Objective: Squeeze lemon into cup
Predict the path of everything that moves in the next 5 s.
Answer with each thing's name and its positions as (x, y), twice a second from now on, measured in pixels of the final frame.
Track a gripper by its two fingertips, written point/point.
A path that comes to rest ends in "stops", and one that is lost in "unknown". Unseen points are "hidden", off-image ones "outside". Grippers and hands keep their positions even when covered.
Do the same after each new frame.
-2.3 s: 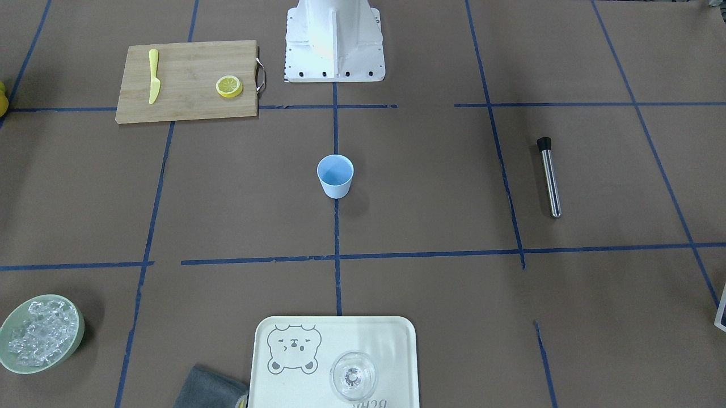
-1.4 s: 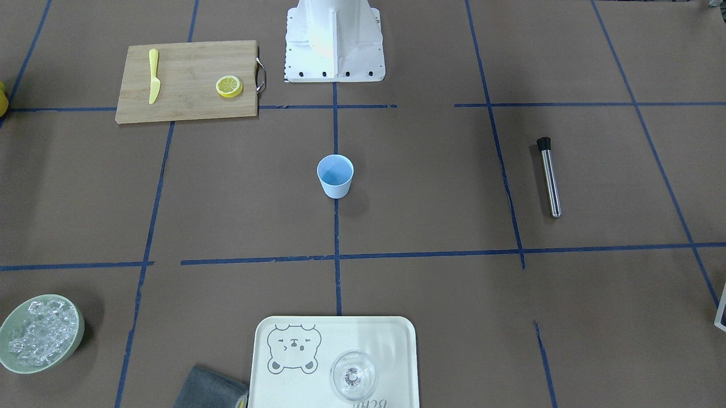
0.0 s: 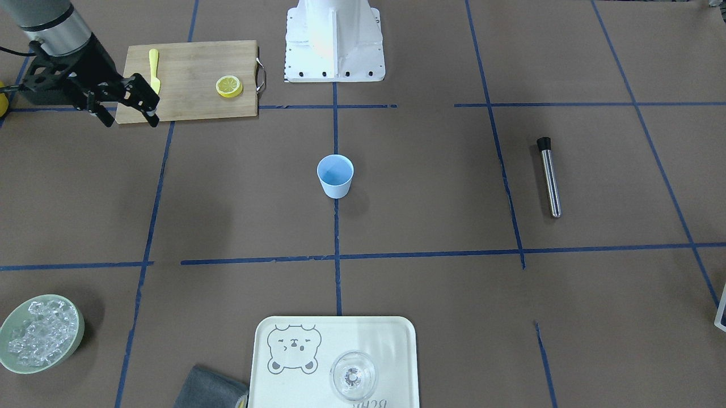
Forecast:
yellow lemon slice: (229, 85) (229, 85) (229, 85) (229, 85) (229, 85) (229, 85) (229, 86) (229, 87) (229, 88) (229, 90) (240, 102)
robot's right gripper: (154, 125)/(112, 125) (225, 100)/(186, 102) (244, 96)/(207, 98) (250, 91)/(214, 94) (250, 87)/(215, 91) (249, 87)/(216, 91) (244, 90)/(219, 93) (241, 91)/(220, 93) (231, 89)/(221, 90) (229, 91)/(217, 92) (242, 92)/(230, 94)

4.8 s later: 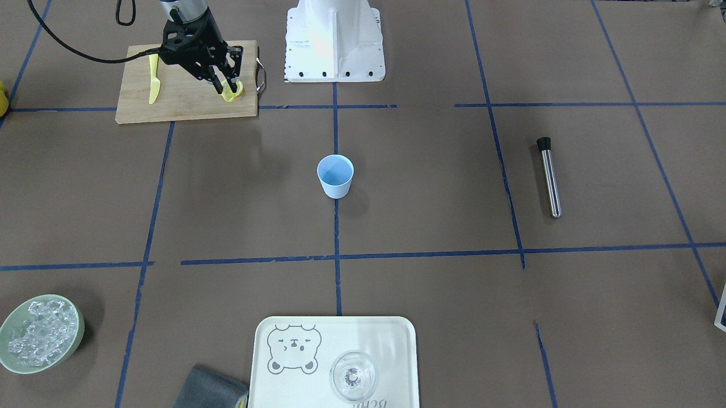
yellow lemon slice: (229, 92) (259, 120) (288, 149) (311, 165) (330, 176) (333, 178) stops
robot's left gripper: outside outside outside outside outside outside outside outside/(692, 168) (652, 175)/(608, 166) (586, 178)/(547, 172) (573, 191)/(537, 186)
robot's right gripper: (235, 91)/(223, 93) (255, 99)/(242, 100) (291, 143)/(277, 143) (327, 181)/(312, 180) (337, 178)/(322, 178) (341, 173)/(325, 172) (352, 168)/(312, 168) (310, 176)/(266, 174) (202, 187)/(152, 190) (129, 188)/(75, 193) (125, 187)/(71, 193)

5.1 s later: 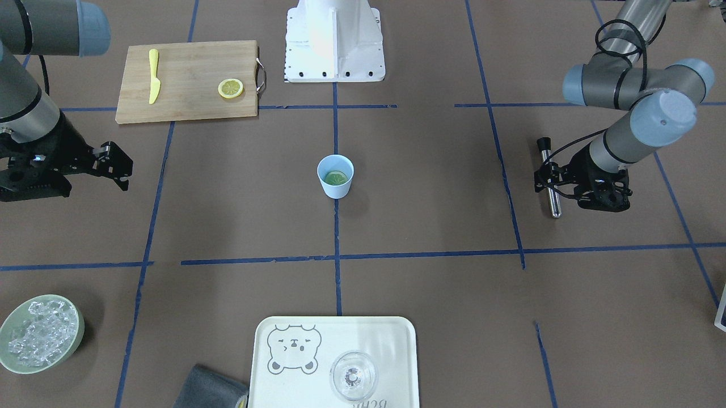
steel muddler with black tip: (550, 177) (550, 177) (550, 177) (550, 177) (552, 176) (555, 175) (530, 172) (489, 168) (450, 161) (413, 147) (376, 134)
robot's left gripper: (573, 193)/(536, 189) (570, 197)/(535, 193) (570, 197)/(534, 193) (569, 199)/(535, 195) (559, 201)/(545, 200) (558, 199)/(546, 198) (572, 207)/(558, 205) (552, 205)/(535, 202) (454, 172)/(436, 167) (399, 138)/(381, 131) (379, 128)/(363, 122)
robot's right gripper: (125, 187)/(71, 192) (124, 186)/(70, 191) (124, 186)/(70, 191) (125, 185)/(71, 191) (126, 184)/(72, 190) (127, 181)/(72, 187) (127, 178)/(73, 185) (127, 178)/(72, 185) (123, 177)/(68, 183) (115, 176)/(60, 182) (109, 175)/(55, 180)

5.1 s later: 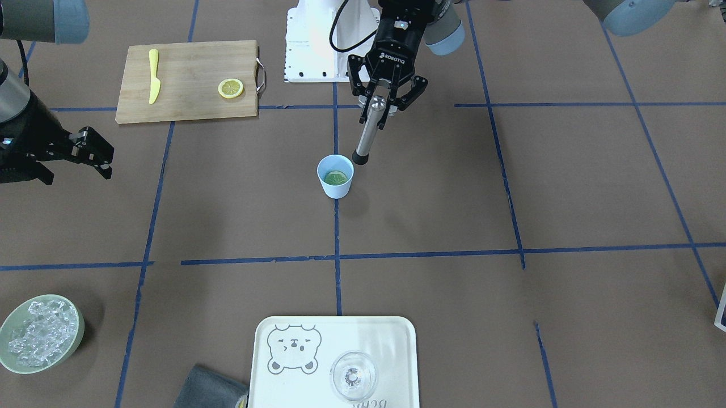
steel muddler with black tip: (369, 131) (357, 128) (348, 128) (342, 134) (337, 140) (334, 145) (334, 150) (334, 154) (334, 156) (330, 153) (330, 139)
robot's left gripper: (379, 126)/(363, 121) (365, 120)/(349, 116) (351, 119)/(336, 115) (341, 121)/(326, 116) (338, 131)/(323, 128) (338, 140)/(323, 137) (338, 146)/(324, 142) (337, 152)/(324, 148) (336, 154)/(323, 150) (332, 152)/(318, 148) (333, 131)/(317, 125)

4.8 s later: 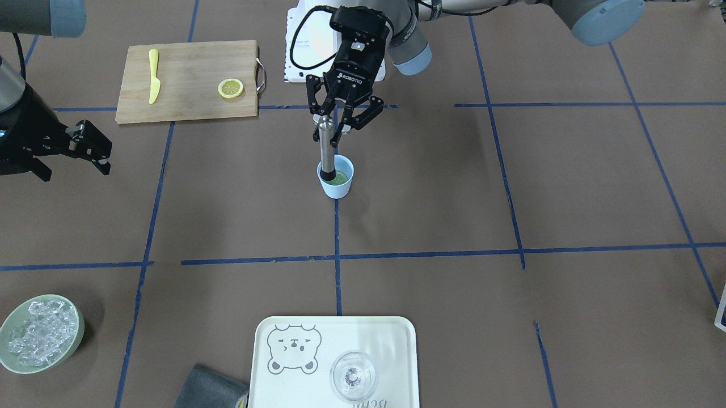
steel muddler with black tip: (327, 150) (335, 121) (389, 117) (451, 117) (513, 118) (551, 127) (578, 140) (549, 169) (553, 179) (559, 187) (554, 190)
robot's left gripper: (331, 144)/(316, 139) (339, 111)/(323, 104) (366, 120)/(352, 110) (405, 134)/(394, 122) (511, 139)/(500, 130) (582, 150)/(572, 146) (591, 163)/(581, 162) (560, 191)/(548, 191) (574, 202)/(561, 202) (575, 211)/(563, 211) (568, 214)/(556, 215)

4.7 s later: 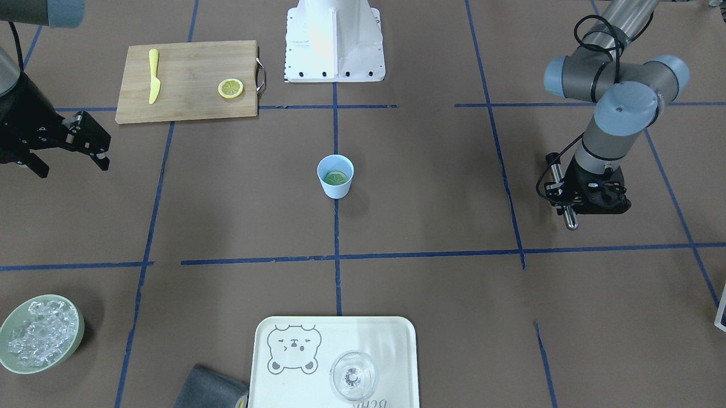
steel muddler with black tip: (561, 190) (550, 190) (540, 189) (533, 188) (528, 186) stops
robot's left gripper: (572, 213)/(559, 213) (568, 214)/(556, 216) (556, 213)/(545, 215) (539, 210)/(526, 211) (550, 206)/(517, 211) (559, 202)/(519, 206) (645, 199)/(595, 199) outside outside outside outside
robot's right gripper: (105, 167)/(49, 173) (105, 166)/(49, 173) (105, 164)/(48, 171) (105, 162)/(48, 169) (105, 161)/(48, 168) (104, 160)/(48, 167) (75, 158)/(18, 163) outside outside outside outside

